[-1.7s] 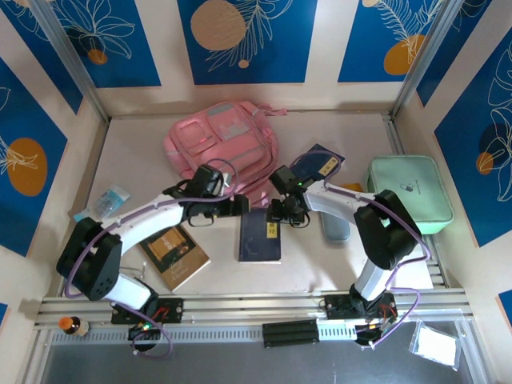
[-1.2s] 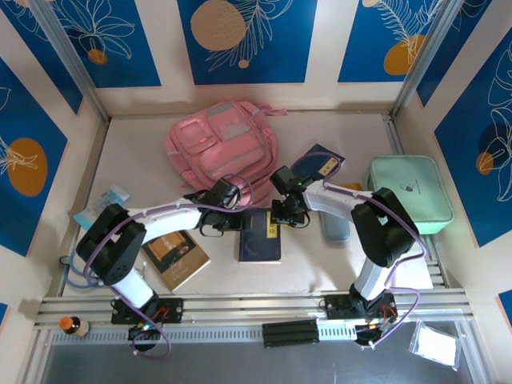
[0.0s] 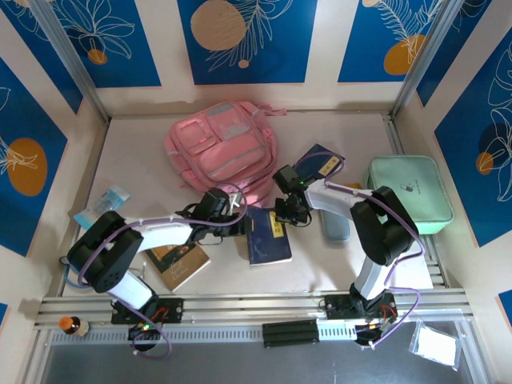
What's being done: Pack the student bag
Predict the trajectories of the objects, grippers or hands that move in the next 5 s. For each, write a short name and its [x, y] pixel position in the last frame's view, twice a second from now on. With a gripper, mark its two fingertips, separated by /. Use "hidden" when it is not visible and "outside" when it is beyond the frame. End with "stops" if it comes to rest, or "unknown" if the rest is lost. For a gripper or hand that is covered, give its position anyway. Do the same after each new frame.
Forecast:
navy book with yellow label: [267, 235] [270, 235] [271, 235] [268, 233] [269, 232] [270, 231] [272, 226] [246, 164] [243, 143] [242, 126] [249, 128]
robot's left gripper: [247, 228]/[253, 227] [251, 227]/[256, 226] [249, 227]/[256, 225] [245, 226]/[254, 225] [249, 227]/[258, 225] [254, 224]/[259, 223] [261, 217]/[261, 217] [235, 160]/[235, 160] [222, 134]/[222, 133] [228, 129]/[228, 128] [230, 130]/[230, 130]
robot's right gripper: [282, 221]/[285, 221] [286, 220]/[290, 221] [289, 220]/[290, 221] [287, 220]/[288, 221] [287, 220]/[288, 221] [288, 220]/[289, 220] [289, 213]/[296, 215] [278, 171]/[289, 182] [262, 145]/[269, 166] [251, 141]/[254, 161] [260, 140]/[260, 144]

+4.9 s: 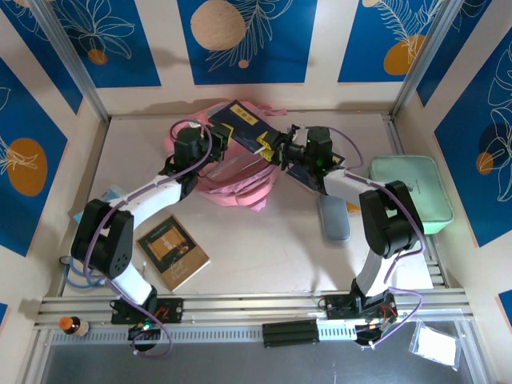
pink backpack: [224, 152] [224, 152] [224, 152] [224, 152] [224, 152] [224, 152] [225, 153] [230, 159] [232, 161] [234, 162] [230, 162]
navy book with yellow label: [245, 126] [264, 135] [284, 144] [296, 151] [297, 153] [298, 154] [304, 153] [290, 166] [273, 167] [256, 164] hidden
robot's left gripper: [230, 129]/[230, 129] [226, 148]/[236, 137] [227, 157]/[247, 163] [234, 167]/[247, 174] [234, 168]/[244, 174] [236, 169]/[243, 173] [238, 161]/[238, 161] [235, 144]/[235, 144] [237, 145]/[237, 145] [234, 140]/[234, 140] [233, 141]/[233, 141]
robot's right gripper: [259, 139]/[259, 146] [272, 143]/[273, 144] [302, 153]/[302, 154] [307, 161]/[307, 162] [307, 162]/[308, 163] [308, 162]/[308, 163] [313, 162]/[314, 163] [303, 174]/[304, 175] [272, 175]/[273, 175] [262, 170]/[262, 171] [248, 163]/[249, 163]

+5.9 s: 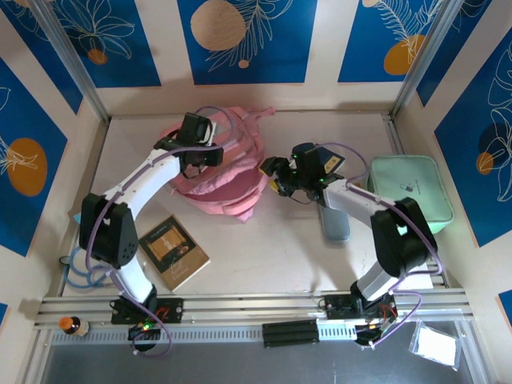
brown and black book: [174, 252] [174, 252] [182, 246] [190, 239] [190, 239] [191, 239] [193, 237] [197, 232] [198, 231] [198, 231] [195, 227]
robot's left gripper: [208, 154]/[218, 155] [177, 202]/[202, 198] [182, 234]/[203, 225] [170, 217]/[190, 205] [158, 241]/[173, 227] [166, 244]/[179, 231] [168, 243]/[181, 230] [174, 230]/[183, 222] [173, 237]/[182, 227] [175, 238]/[184, 228] [180, 230]/[183, 226]
robot's right gripper: [262, 169]/[271, 181] [271, 168]/[290, 179] [258, 168]/[278, 175] [220, 178]/[238, 175] [198, 221]/[208, 215] [201, 225]/[209, 220] [201, 225]/[209, 220] [207, 216]/[213, 214] stops

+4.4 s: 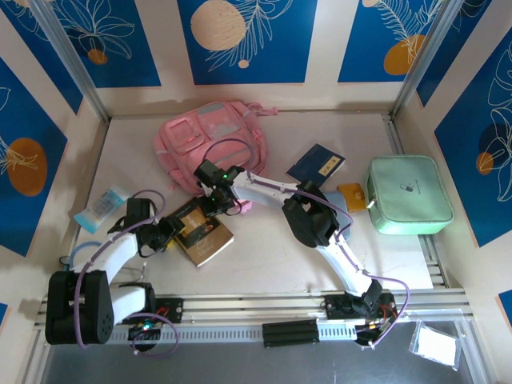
brown and black book: [198, 231] [198, 230] [183, 216] [184, 180] [205, 145] [233, 119] [232, 137] [232, 154] [230, 158] [236, 159] [275, 146]
robot's left gripper: [174, 239]/[183, 228] [179, 230]/[184, 224] [171, 221]/[173, 219] [161, 180]/[163, 178] [192, 131]/[193, 129] [217, 120]/[217, 118] [214, 160]/[215, 158] [217, 162]/[217, 159] [216, 163]/[216, 161] [216, 172]/[218, 162] [212, 162]/[227, 151]
robot's right gripper: [209, 215]/[213, 213] [209, 214]/[213, 213] [209, 215]/[219, 211] [217, 183]/[234, 181] [239, 159]/[252, 172] [254, 143]/[262, 161] [254, 159]/[261, 178] [247, 159]/[254, 175] [248, 155]/[252, 164] [250, 157]/[251, 159] [293, 144]/[294, 146]

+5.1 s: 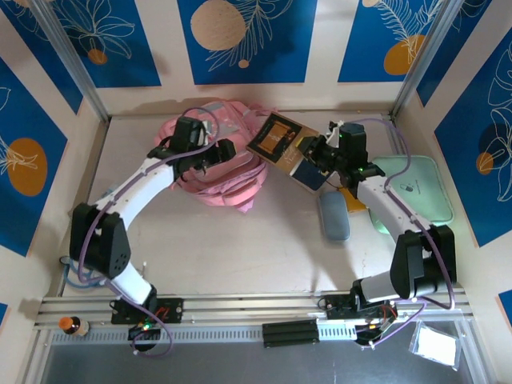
pink backpack: [212, 152] [212, 152] [212, 152] [212, 152] [212, 152] [215, 155] [220, 159] [225, 160] [229, 162] stops
brown and black book: [283, 143] [290, 153] [290, 156] [290, 157] [290, 158] [295, 155] [291, 156] [266, 165] [249, 160] [236, 158] [225, 160]
robot's left gripper: [214, 159]/[232, 152] [224, 164]/[239, 171] [225, 168]/[235, 174] [226, 166]/[232, 169] [227, 167]/[232, 170] [226, 154]/[226, 154] [222, 146]/[222, 146] [229, 142]/[229, 142] [231, 135]/[231, 135] stops
robot's right gripper: [298, 145]/[300, 147] [303, 156]/[305, 158] [304, 156]/[306, 158] [304, 158]/[306, 160] [304, 158]/[306, 160] [308, 157]/[310, 159] [318, 162]/[320, 164] [287, 170]/[289, 172] [262, 157]/[264, 160] [246, 156]/[248, 159] [239, 162]/[248, 174]

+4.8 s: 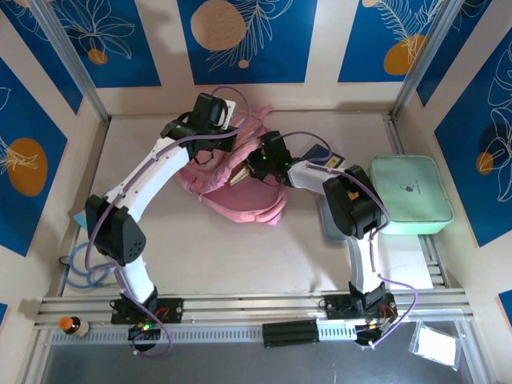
pink backpack: [230, 164] [225, 167] [208, 172] [198, 174] stops
dark blue book with yellow label: [316, 168] [316, 168] [316, 168] [315, 168] [309, 171] [288, 194] [282, 209] stops
robot's left gripper: [231, 137]/[231, 137] [226, 142]/[226, 142] [191, 167]/[200, 167] [188, 169]/[215, 169] [194, 168]/[220, 168] [207, 167]/[232, 166] [226, 171]/[250, 170] [252, 183]/[273, 184] [259, 193]/[274, 195] [260, 202]/[273, 203] [264, 204]/[275, 204]
robot's right gripper: [239, 157]/[244, 165] [250, 168]/[261, 178] [284, 165]/[301, 175] [290, 148]/[309, 160] [286, 158]/[304, 168] [260, 181]/[277, 191] [266, 184]/[285, 193] [294, 185]/[308, 191] [300, 201]/[308, 204] stops

